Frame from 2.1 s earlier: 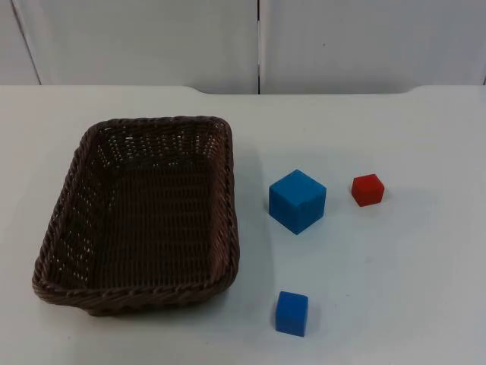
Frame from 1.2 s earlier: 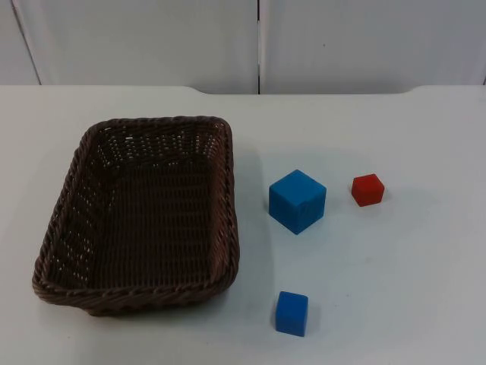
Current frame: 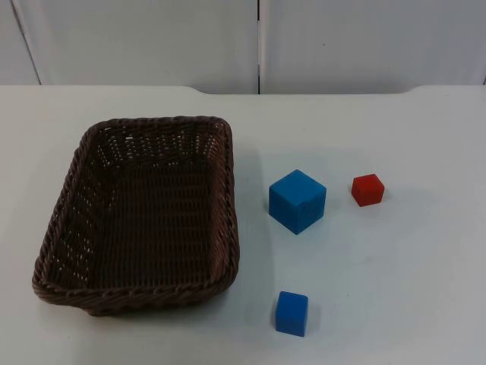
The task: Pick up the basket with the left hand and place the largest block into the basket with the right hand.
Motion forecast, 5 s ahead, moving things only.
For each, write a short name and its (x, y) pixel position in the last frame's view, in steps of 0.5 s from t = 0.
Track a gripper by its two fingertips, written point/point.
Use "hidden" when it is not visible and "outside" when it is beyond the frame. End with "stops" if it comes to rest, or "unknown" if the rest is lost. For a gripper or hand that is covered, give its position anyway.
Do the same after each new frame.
dark brown wicker basket: (141, 214) (141, 214) (141, 214) (141, 214) (141, 214) (141, 214) (141, 214) (138, 206) (135, 198) (133, 189) (130, 203)
left gripper: outside outside (23, 166)/(0, 182) (50, 149)/(0, 171) (79, 152)/(1, 166) (98, 183)/(15, 192) (111, 222)/(36, 233) (102, 216)/(46, 224) (93, 210)/(56, 215) (84, 204)/(67, 207) (77, 214)/(60, 218)

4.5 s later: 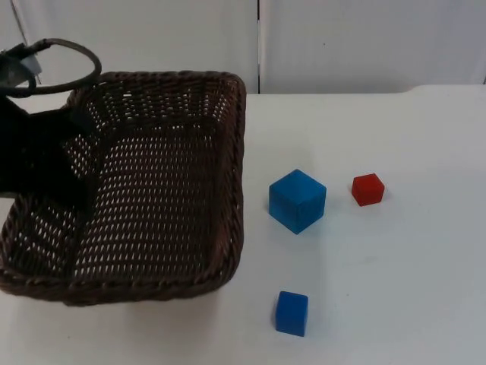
dark brown wicker basket: (133, 189) (130, 203) (127, 216) (124, 229) stops
left gripper: (84, 204)/(67, 207) (77, 214)/(60, 218) (70, 225)/(53, 229) (64, 236)/(46, 240) stops
right gripper: outside outside outside outside outside outside outside outside outside (387, 123)/(395, 113) (342, 158)/(353, 138)

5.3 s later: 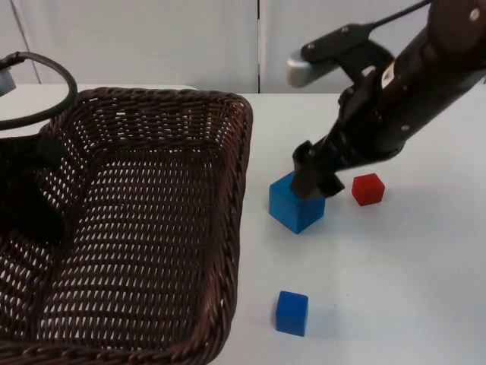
large blue block: (297, 201) (297, 201) (297, 201) (305, 178) (319, 132) (338, 77) (356, 22) (354, 9) (261, 26) (185, 105) (173, 161)
right gripper: (297, 192)/(312, 164) (286, 210)/(302, 182) (281, 214)/(300, 186) (287, 190)/(306, 164) (303, 142)/(321, 120) (323, 85)/(340, 66) (343, 28)/(358, 12) (340, 15)/(357, 1) (245, 32)/(264, 15) (166, 125)/(189, 93) (147, 177)/(174, 141)

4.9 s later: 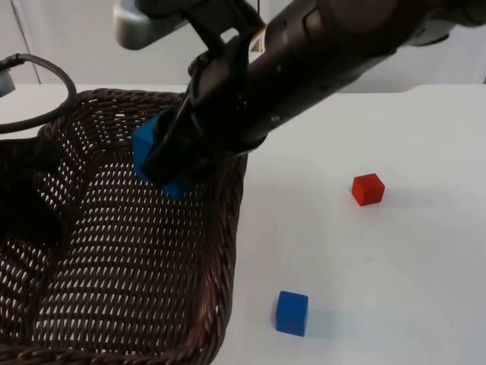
dark brown wicker basket: (118, 230) (118, 232) (118, 233) (118, 233) (118, 233) (120, 215) (146, 193) (206, 174) (245, 174) (252, 178) (254, 179)
large blue block: (172, 153) (180, 193) (180, 193) (180, 193) (180, 193) (180, 174) (202, 155) (252, 147) (282, 151) (289, 157) (290, 160)
left gripper: (59, 236)/(41, 240) (59, 237)/(41, 241) (59, 237)/(41, 241) (59, 237)/(41, 241) (59, 237)/(41, 241) (65, 223)/(47, 226) (96, 204)/(80, 208) (161, 189)/(147, 192) (201, 188)/(188, 191) (221, 181)/(182, 194) (233, 162)/(173, 186)
right gripper: (149, 175)/(175, 141) (142, 186)/(171, 141) (163, 188)/(187, 144) (194, 118)/(211, 85) (214, 44)/(232, 18) (204, 23)/(222, 7) (198, 11)/(216, 0) outside outside outside outside

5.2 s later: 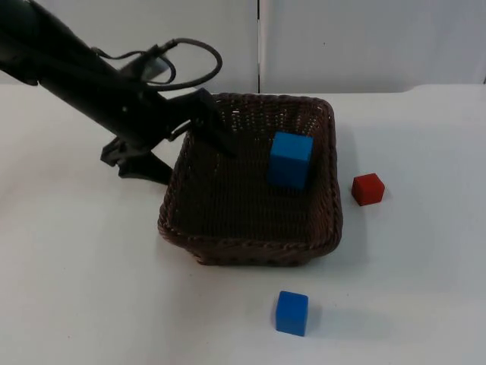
left gripper: (234, 153)/(172, 179) (219, 127)/(154, 149) (202, 125)/(132, 144) (182, 135)/(104, 153) (148, 114)/(58, 132) (113, 66)/(11, 78) outside outside outside outside outside

